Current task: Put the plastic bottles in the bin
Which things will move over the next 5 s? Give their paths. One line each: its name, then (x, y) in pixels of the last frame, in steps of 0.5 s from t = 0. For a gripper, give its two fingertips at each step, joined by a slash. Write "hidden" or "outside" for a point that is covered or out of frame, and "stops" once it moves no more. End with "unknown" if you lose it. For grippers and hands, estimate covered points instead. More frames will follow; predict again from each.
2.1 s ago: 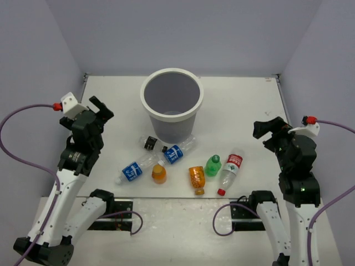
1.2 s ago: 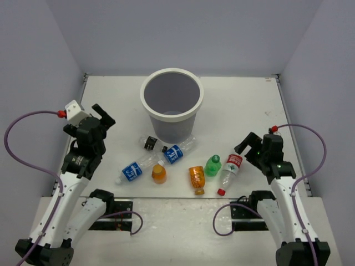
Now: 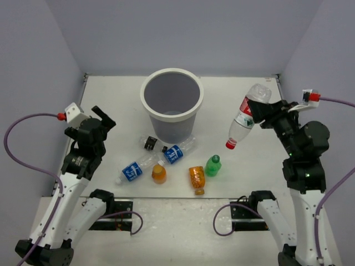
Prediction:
clear bottle with red label: (248, 114) (211, 62) (178, 72) (170, 106) (172, 117) stops
smooth orange bottle: (159, 174) (159, 174) (159, 174) (159, 174) (159, 174) (159, 174) (159, 174) (159, 174) (159, 174) (160, 173) (173, 155)
robot's left gripper: (88, 128)/(106, 115) (93, 131)/(110, 118) (96, 135)/(113, 122) (99, 136)/(116, 123) (113, 140)/(130, 131) (132, 152)/(147, 150) (146, 167)/(162, 171) (149, 168)/(167, 175) (151, 170)/(163, 175) (153, 170)/(161, 173) (172, 152)/(180, 156)
robot's right gripper: (250, 100)/(256, 101) (196, 35)/(204, 31) (170, 64)/(187, 58) (184, 49)/(207, 43) (234, 92)/(256, 98) (225, 103)/(246, 106) (234, 104)/(255, 109) (240, 105)/(261, 111) (241, 104)/(263, 111) (242, 105)/(263, 112) (237, 120)/(258, 126)

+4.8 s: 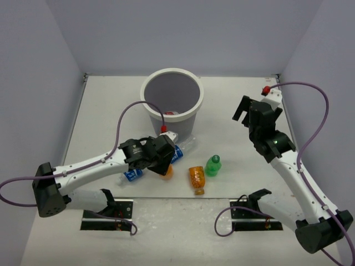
smooth orange bottle: (165, 170) (185, 133) (164, 84) (187, 108) hidden hidden hidden hidden hidden hidden hidden
green bottle: (213, 166) (213, 166) (213, 166) (213, 166) (213, 166) (213, 166) (214, 167) (217, 170) (205, 119) (192, 64) (174, 94)
robot's left gripper: (159, 167)/(167, 171) (175, 129)/(183, 133) (156, 90)/(166, 89) (151, 87)/(174, 84) (135, 90)/(159, 85) (120, 130)/(142, 124) (120, 136)/(141, 131) (121, 137)/(142, 132) (124, 140)/(145, 136) (129, 143)/(149, 140) (131, 143)/(151, 141)
robot's right gripper: (241, 109)/(262, 116) (228, 127)/(247, 129) (214, 138)/(230, 133) (208, 145)/(224, 140) (204, 154)/(221, 148) (204, 158)/(222, 153) (209, 159)/(220, 157) (214, 156)/(220, 155) (226, 117)/(233, 116) (198, 47)/(206, 45) (163, 72)/(186, 66)

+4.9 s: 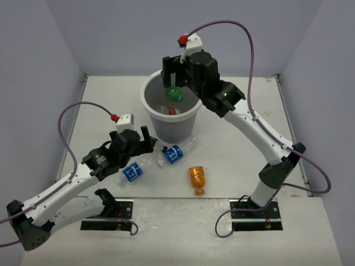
patterned orange bottle: (197, 179) (197, 179) (196, 179) (196, 179) (197, 176) (209, 137) (209, 68) (173, 83) (179, 98) (186, 111) (187, 110)
robot's left gripper: (131, 143)/(151, 141) (130, 144)/(151, 141) (130, 144)/(150, 141) (130, 145)/(150, 143) (130, 146)/(150, 144) (130, 148)/(151, 146) (131, 150)/(151, 147) (132, 151)/(152, 149) (135, 153)/(155, 152) (145, 150)/(163, 152) (158, 153)/(177, 159)
robot's right gripper: (163, 71)/(184, 66) (191, 84)/(215, 78) (195, 150)/(212, 144) (185, 179)/(202, 171) (187, 180)/(198, 175) (189, 137)/(202, 133) (196, 60)/(214, 57) (158, 68)/(177, 64) (163, 74)/(185, 69) (202, 101)/(224, 99) (227, 134)/(245, 139)

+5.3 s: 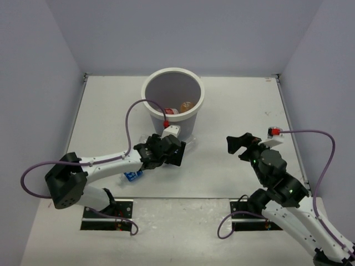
patterned orange bottle: (187, 109) (189, 103) stops
clear bottle with blue label: (177, 151) (178, 153) (178, 154) (186, 143) (187, 103) (178, 67) (177, 99) stops
gray bin with white rim: (173, 104) (176, 99) stops
robot's left gripper: (160, 151)/(179, 157) (167, 150)/(183, 155) (168, 154)/(181, 159) (179, 143)/(190, 151) (172, 92)/(188, 98) (168, 66)/(186, 67) (166, 69)/(189, 73) (138, 115)/(159, 112) (138, 151)/(155, 143) (141, 153)/(154, 140) (141, 153)/(153, 139)

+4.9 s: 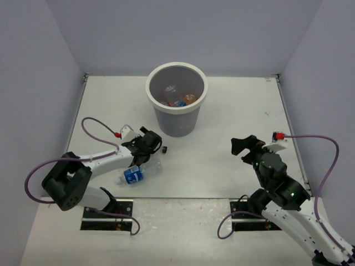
small bottle with black label: (153, 146) (151, 149) (132, 122) (148, 66) (174, 89) (168, 99) (165, 102) stops
clear bottle with blue label: (140, 173) (141, 179) (144, 177) (146, 175) (141, 177) (141, 177) (143, 176) (143, 177) (143, 177) (141, 159) (142, 101)
robot's left gripper: (141, 153)/(153, 139) (144, 149)/(152, 141) (125, 125)/(132, 114) (139, 62)/(151, 55) (160, 64)/(182, 60) (151, 70)/(174, 65) (124, 123)/(144, 116) (125, 168)/(145, 163) (136, 175)/(148, 170) (135, 150)/(145, 145) (137, 92)/(149, 89)
robot's right gripper: (233, 138)/(250, 145) (234, 139)/(251, 146) (234, 139)/(251, 146) (234, 139)/(251, 147) (232, 140)/(249, 147) (230, 141)/(248, 147) (227, 142)/(245, 147) stops

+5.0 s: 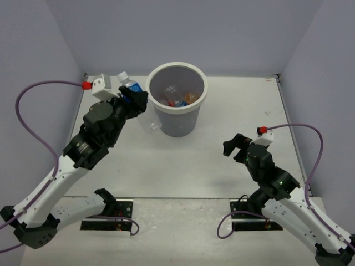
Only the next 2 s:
clear bottle with blue label: (140, 103) (173, 75) (187, 87) stops
robot's left gripper: (135, 97)/(147, 93) (160, 51)/(183, 48) (152, 54)/(177, 51) (120, 104)/(142, 100) (117, 130)/(136, 123)

